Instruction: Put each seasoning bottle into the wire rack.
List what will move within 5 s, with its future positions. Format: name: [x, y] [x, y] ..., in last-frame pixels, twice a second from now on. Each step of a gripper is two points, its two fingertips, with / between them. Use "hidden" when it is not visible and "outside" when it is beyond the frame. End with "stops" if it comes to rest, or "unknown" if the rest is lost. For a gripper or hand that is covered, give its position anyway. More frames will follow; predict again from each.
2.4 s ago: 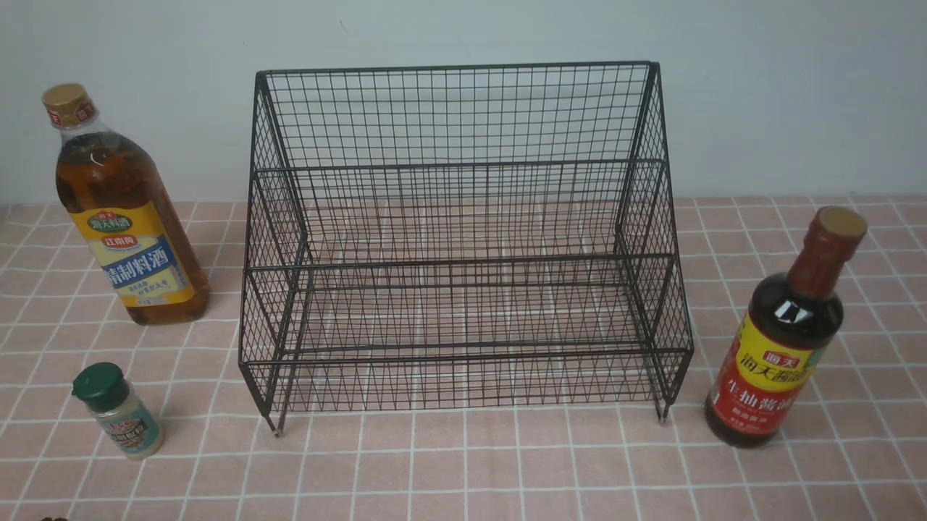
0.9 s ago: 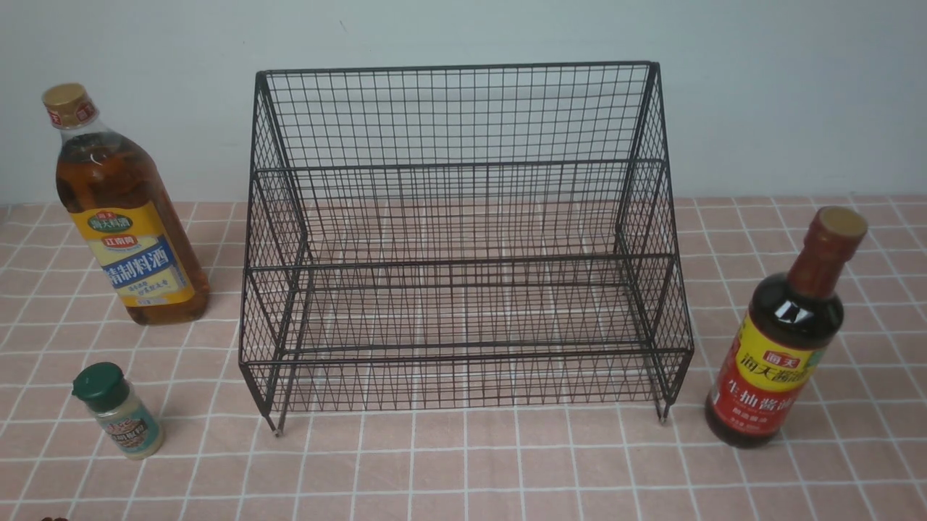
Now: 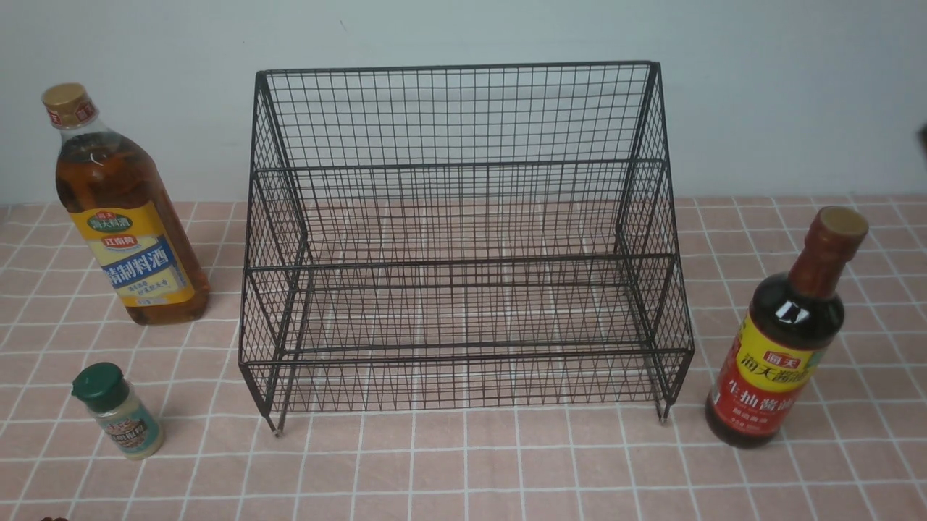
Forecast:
dark soy sauce bottle: [782, 334] [782, 334] [785, 333] [804, 140] [676, 119] [597, 142] [569, 187] [568, 217] stops
robot's right gripper: outside [788, 186]/[845, 178] [782, 220]/[815, 213] outside outside outside [525, 73]/[547, 61] [518, 91]/[549, 74] outside outside outside

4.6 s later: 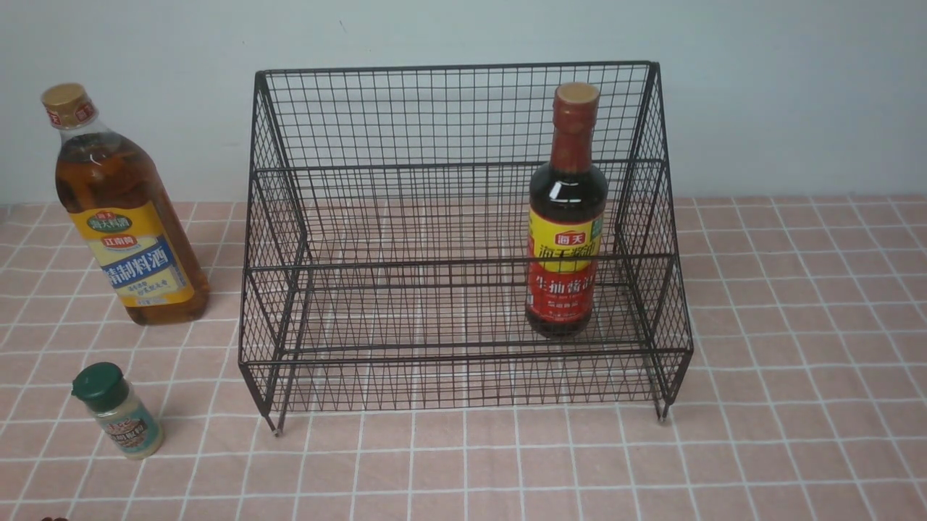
robot's left gripper: outside outside outside outside outside outside outside [9, 447]/[9, 447] outside [30, 318]/[71, 313] [16, 341]/[101, 323]

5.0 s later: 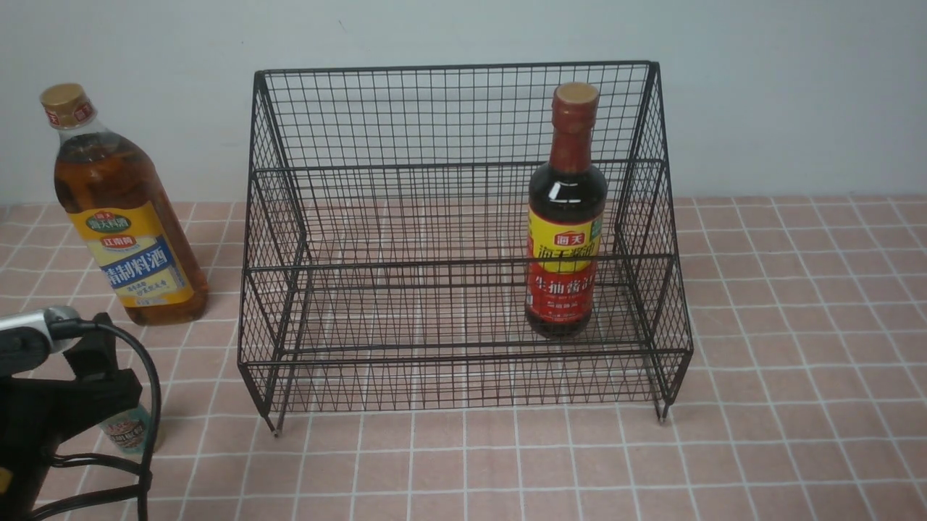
small green-capped spice jar: [117, 411] [117, 411] [117, 411] [115, 410] [107, 398] [96, 370] [83, 333] [62, 259] [141, 220] [278, 241] [336, 263]
robot's left gripper: [16, 341]/[101, 323] [40, 362]/[118, 342] [58, 393]/[134, 374] [65, 378]/[139, 359] [64, 405]/[130, 387] [100, 394]/[138, 386] [60, 310]/[104, 303] [57, 242]/[106, 244] [185, 209]/[230, 221] [301, 212]/[341, 227] [332, 225]/[370, 235]

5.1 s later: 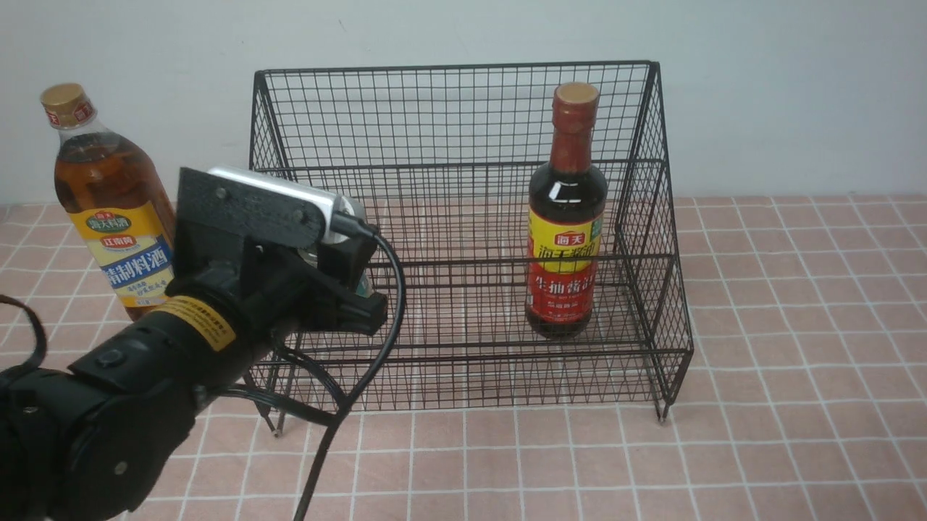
small green-capped spice jar: [338, 263] [344, 287] [348, 299] [346, 309] [344, 316] [340, 320] [343, 326] [348, 327] stops
robot's left gripper: [334, 228]/[371, 238] [340, 257]/[375, 264] [349, 255]/[384, 264] [345, 256]/[380, 267] [348, 281]/[382, 291] [337, 297]/[372, 303] [328, 296]/[383, 305] [304, 226]/[356, 231] [243, 139]/[243, 139] outside outside

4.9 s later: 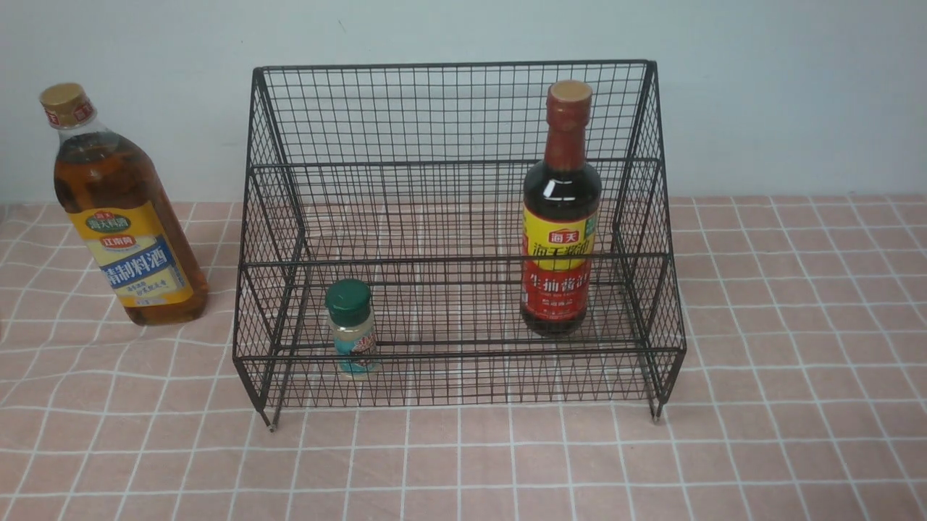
amber cooking wine bottle: [126, 214] [126, 214] [126, 214] [129, 210] [127, 210] [127, 213] [133, 186] [150, 114] [167, 43] [323, 22] [342, 72]
robot's left gripper: outside outside [6, 69]/[78, 59] [27, 64]/[96, 54] [34, 68]/[104, 60] [77, 113]/[122, 108] [65, 82]/[105, 82] outside outside outside outside

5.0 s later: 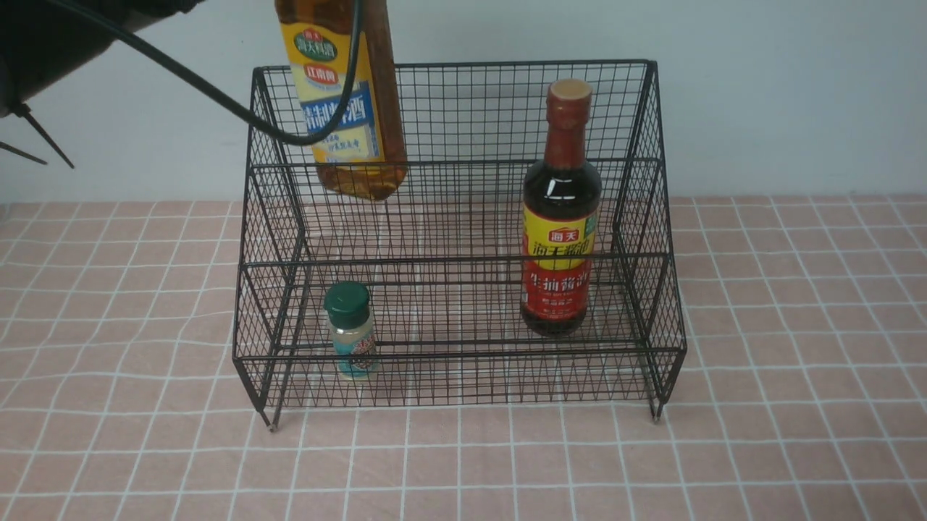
amber cooking wine bottle: [342, 72] [352, 132] [356, 150] [362, 157] stops
robot's left gripper: outside outside/[396, 1] [370, 29]/[402, 38] outside outside outside [302, 150]/[302, 150] [277, 144]/[277, 144] [171, 288]/[171, 288] [98, 404]/[98, 404] [85, 396]/[85, 396]

